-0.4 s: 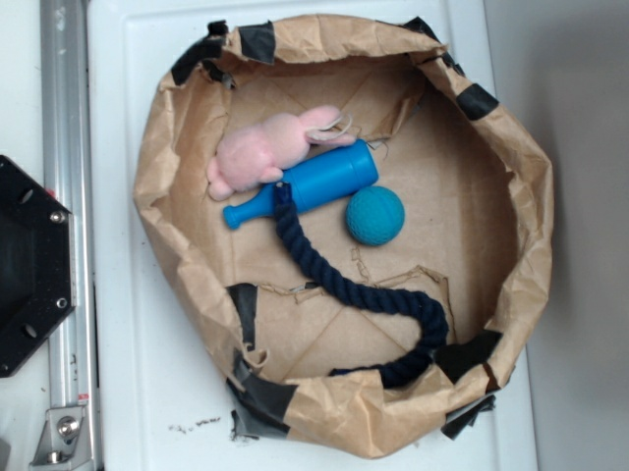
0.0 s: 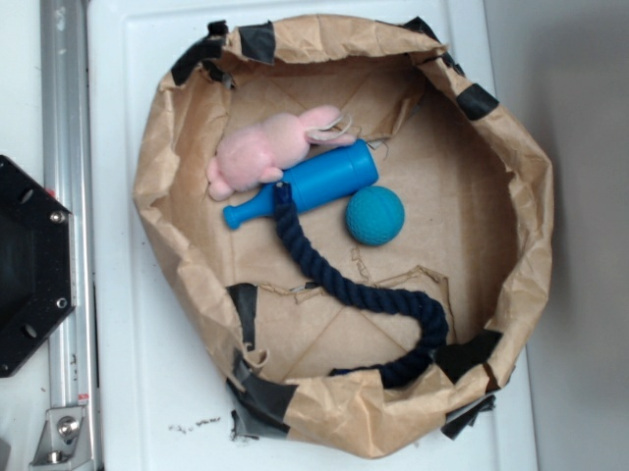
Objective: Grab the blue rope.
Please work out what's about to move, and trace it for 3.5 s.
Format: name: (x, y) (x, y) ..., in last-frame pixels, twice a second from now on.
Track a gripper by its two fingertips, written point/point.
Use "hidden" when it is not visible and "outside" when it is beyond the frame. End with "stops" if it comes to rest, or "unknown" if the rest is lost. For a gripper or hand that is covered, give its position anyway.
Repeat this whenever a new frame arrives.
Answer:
pink plush bunny: (271, 150) (271, 150) (271, 150) (271, 149) (271, 148) (271, 150) (269, 140) (268, 130)
blue plastic bottle: (311, 183) (311, 183) (311, 183) (311, 182) (311, 181) (309, 184) (302, 179) (295, 173)
teal rubber ball: (374, 216) hidden hidden hidden hidden hidden hidden (349, 200)
black robot gripper: outside outside (378, 162)/(362, 316) (398, 196)/(379, 334) (431, 253)/(409, 363) (436, 310)/(425, 347) (405, 298)/(395, 332) (374, 287)/(365, 317)

